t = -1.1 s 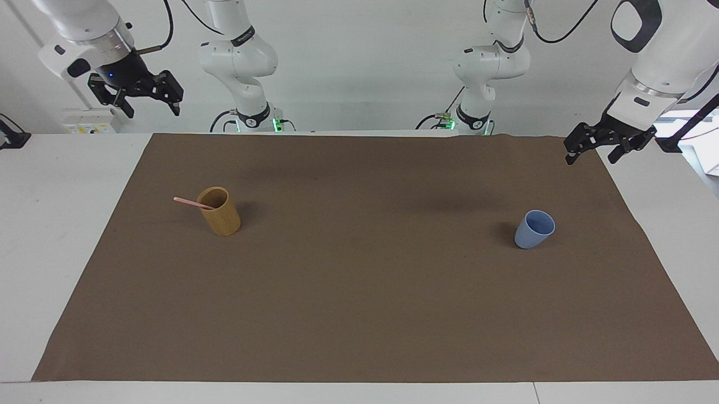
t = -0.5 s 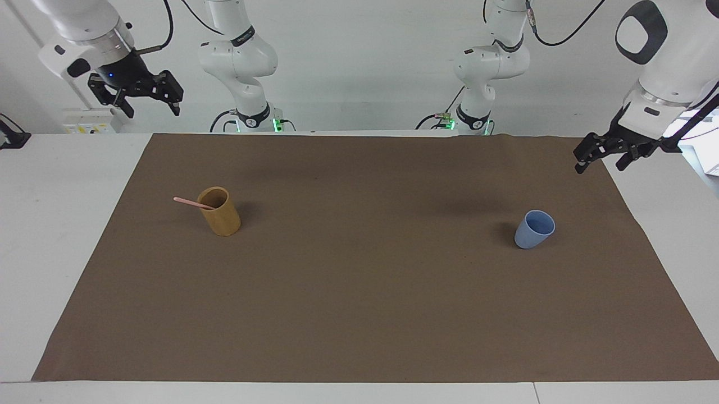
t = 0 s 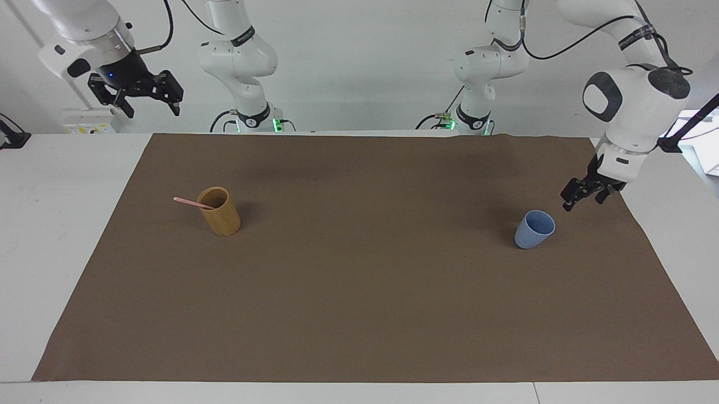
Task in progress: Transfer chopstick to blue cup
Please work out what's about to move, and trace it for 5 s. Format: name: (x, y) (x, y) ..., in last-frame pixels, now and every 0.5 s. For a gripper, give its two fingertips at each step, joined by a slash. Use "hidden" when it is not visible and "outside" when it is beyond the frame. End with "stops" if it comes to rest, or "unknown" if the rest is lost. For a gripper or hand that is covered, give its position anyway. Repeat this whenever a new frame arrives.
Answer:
blue cup: (535, 229) (535, 229) (528, 230) (491, 232) (423, 219) (390, 208) stops
robot's left gripper: (568, 209)/(598, 201) (549, 224)/(573, 217) (545, 227)/(550, 226) (504, 229)/(506, 229) (431, 213)/(433, 213) (399, 202)/(400, 202) (400, 216)/(406, 214) (397, 207)/(425, 197) (456, 198)/(488, 187) (583, 178)/(619, 169) (578, 174)/(615, 166)
robot's right gripper: (134, 116)/(176, 114) (134, 116)/(176, 114) (134, 116)/(176, 114) (134, 116)/(176, 114) (134, 116)/(176, 114) (134, 116)/(176, 114) (134, 115)/(176, 114) (135, 122)/(178, 120) (166, 156)/(202, 153) (178, 182)/(209, 182) (175, 200)/(202, 200)

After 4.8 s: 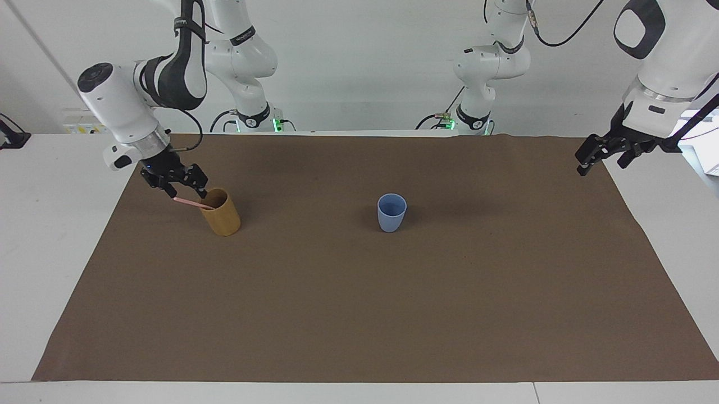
pink chopstick: (199, 205) (199, 205) (199, 205) (199, 205) (195, 197) (204, 142) (327, 144) (381, 171) (382, 191) (384, 212) (386, 213)
robot's right gripper: (176, 197)/(204, 197) (176, 201)/(200, 201) (178, 206)/(198, 205) (188, 207)/(193, 207) (182, 198)/(185, 197) (187, 132)/(192, 131) (321, 137)/(325, 136) (383, 171)/(387, 171) (376, 187)/(380, 186) (368, 190)/(386, 187) (317, 170)/(357, 168)

